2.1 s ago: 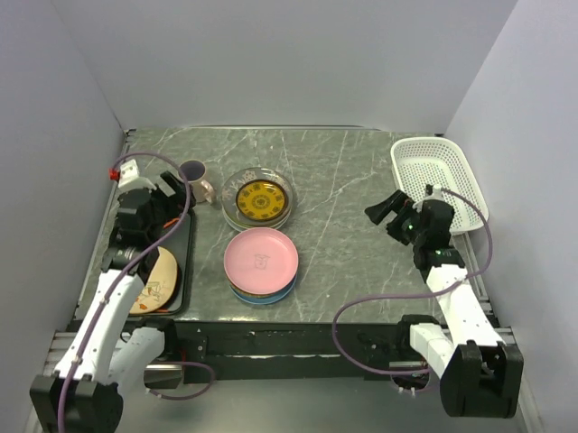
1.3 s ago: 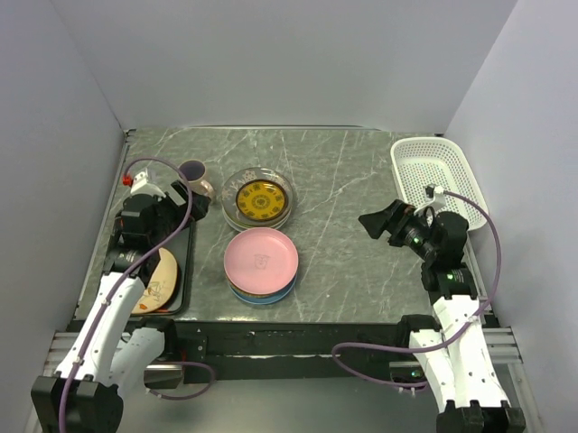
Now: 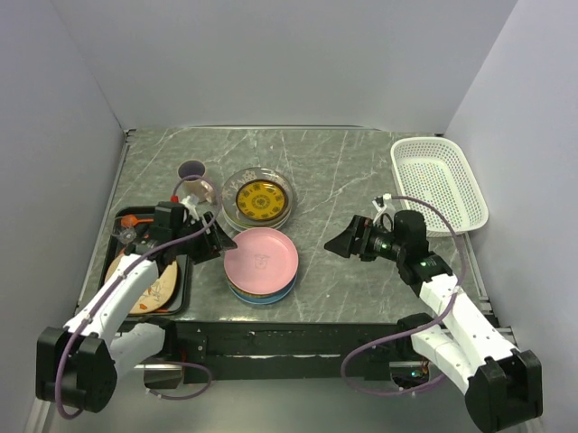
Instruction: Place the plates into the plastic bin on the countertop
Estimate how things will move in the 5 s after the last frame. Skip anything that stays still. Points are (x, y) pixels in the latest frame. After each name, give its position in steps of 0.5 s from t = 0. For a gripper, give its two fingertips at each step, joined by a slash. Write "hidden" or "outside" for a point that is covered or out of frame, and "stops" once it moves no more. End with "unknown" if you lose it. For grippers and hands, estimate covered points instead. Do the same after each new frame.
pink plate: (261, 261) (261, 261) (265, 261) (267, 261) (267, 261) (271, 261) stops
robot's left gripper: (219, 254)/(235, 244) (220, 255)/(232, 249) (228, 257)/(233, 255) (232, 259)/(234, 258) (239, 259)/(241, 258) (247, 262)/(249, 261) (249, 262)/(251, 261) (250, 263)/(251, 262) (248, 264)/(249, 263) (250, 256)/(261, 254) (236, 244)/(258, 243)
robot's right gripper: (325, 245)/(343, 248) (324, 247)/(342, 250) (325, 250)/(342, 253) (325, 252)/(343, 256) (324, 253)/(341, 257) (317, 258)/(334, 262) (307, 263)/(323, 267) (299, 260)/(313, 264) (298, 262)/(302, 263) (305, 264)/(305, 264) (303, 263)/(303, 263)

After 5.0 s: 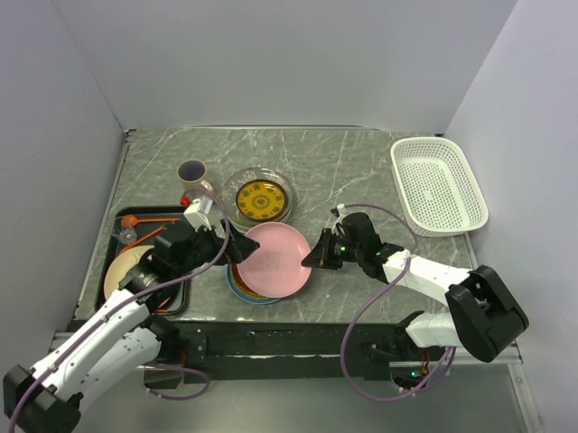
pink plate: (274, 260) (275, 258) (292, 245) (326, 226) (348, 217) (359, 204) (371, 188) (386, 179) (398, 172) (414, 168) (436, 165)
robot's right gripper: (303, 263)/(303, 263) (303, 261)/(304, 261) (321, 251)/(321, 251) (357, 237)/(357, 237) (376, 233)/(377, 233) (383, 222)/(384, 223) (391, 206)/(392, 207) (406, 203)/(406, 204) (413, 199)/(414, 199) (427, 190)/(427, 191) (438, 196)/(438, 197)

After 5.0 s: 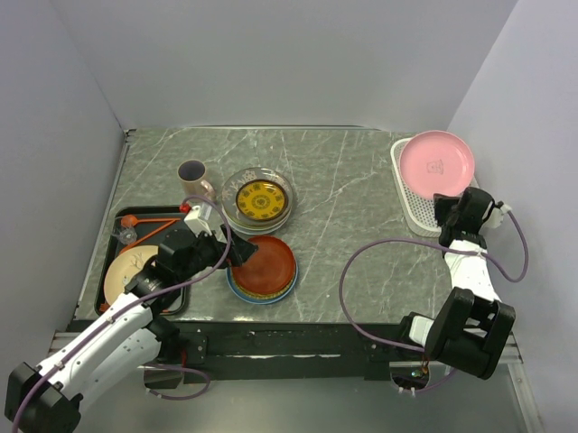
pink plate: (437, 165) (438, 167) (441, 165) (437, 169) (434, 174) (430, 178) (427, 179) stops
robot's right gripper: (438, 196)/(438, 197) (436, 198)/(436, 199) (439, 194)/(439, 195) (438, 194)/(438, 195) (438, 198)/(437, 199) (434, 197)/(434, 203) (433, 190)/(432, 200) (432, 183)/(432, 194) (412, 165)/(414, 177) (376, 176)/(383, 186) (364, 206)/(374, 215)

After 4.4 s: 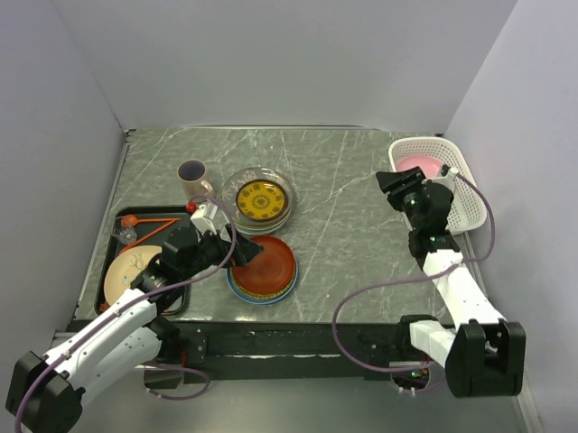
robot's left gripper: (242, 247)/(262, 246) (243, 247)/(262, 245) (235, 248)/(257, 244) (228, 258)/(252, 250) (222, 262)/(246, 253) (221, 265)/(245, 256) (222, 266)/(247, 256) stops
robot's right gripper: (379, 173)/(385, 183) (366, 202)/(375, 211) (353, 217)/(364, 225) (317, 238)/(331, 243) (292, 249)/(307, 251) (290, 252)/(305, 254) (290, 256)/(300, 256) (291, 261)/(298, 262) (292, 260)/(293, 260) (293, 260)/(293, 260) (295, 253)/(295, 253)

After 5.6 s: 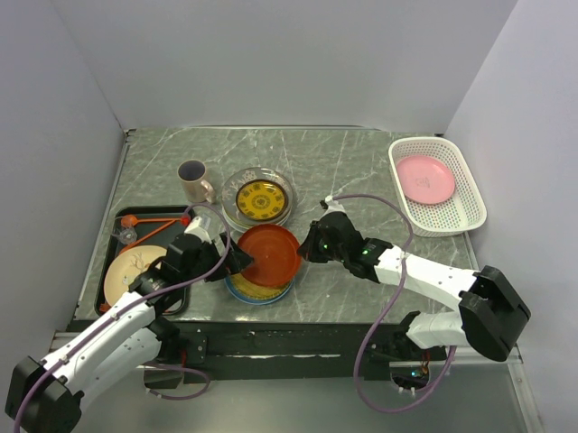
red-brown scalloped plate: (269, 255) (280, 247) (306, 225) (322, 216) (339, 208) (356, 199) (372, 188) (390, 180) (403, 177) (428, 176) (434, 176)
robot's left gripper: (230, 267)/(253, 258) (230, 263)/(252, 256) (238, 262)/(260, 255) (243, 259)/(264, 253) (240, 261)/(260, 256) (238, 264)/(258, 258) (241, 266)/(261, 259) stops
robot's right gripper: (299, 251)/(299, 251) (309, 244)/(309, 244) (336, 229)/(336, 229) (354, 225)/(354, 225) (368, 223)/(368, 223) (382, 212)/(382, 212) (397, 204)/(397, 204) (413, 200)/(413, 200) (420, 201)/(420, 201) (442, 204)/(442, 204) (446, 205)/(446, 205)

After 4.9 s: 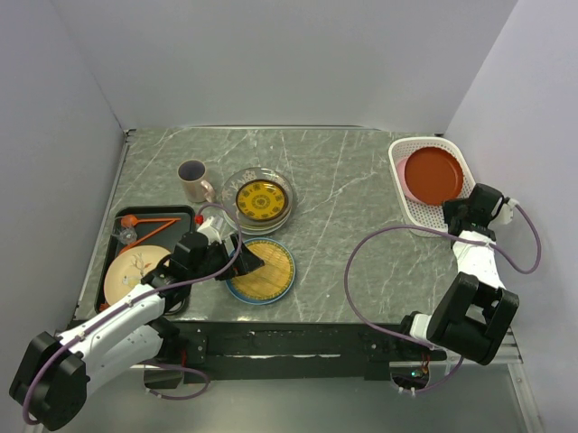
red-brown scalloped plate: (433, 176) (436, 176) (436, 177) (428, 179) (426, 178) (424, 185) (424, 180) stops
robot's left gripper: (242, 267)/(263, 262) (241, 267)/(263, 262) (241, 267)/(263, 262) (241, 268)/(262, 263) (241, 266)/(263, 261) (241, 265)/(263, 260) (241, 265)/(262, 261) (239, 264)/(261, 259) (236, 263)/(258, 259) (229, 267)/(252, 259) (228, 271)/(251, 261)
robot's right gripper: (445, 204)/(445, 204) (447, 204)/(447, 204) (449, 201)/(449, 201) (439, 205)/(439, 205) (437, 203)/(437, 204) (439, 198)/(440, 206) (440, 180)/(444, 199) (410, 166)/(418, 184) (379, 163)/(392, 178) (351, 180)/(367, 190) (340, 207)/(356, 216)

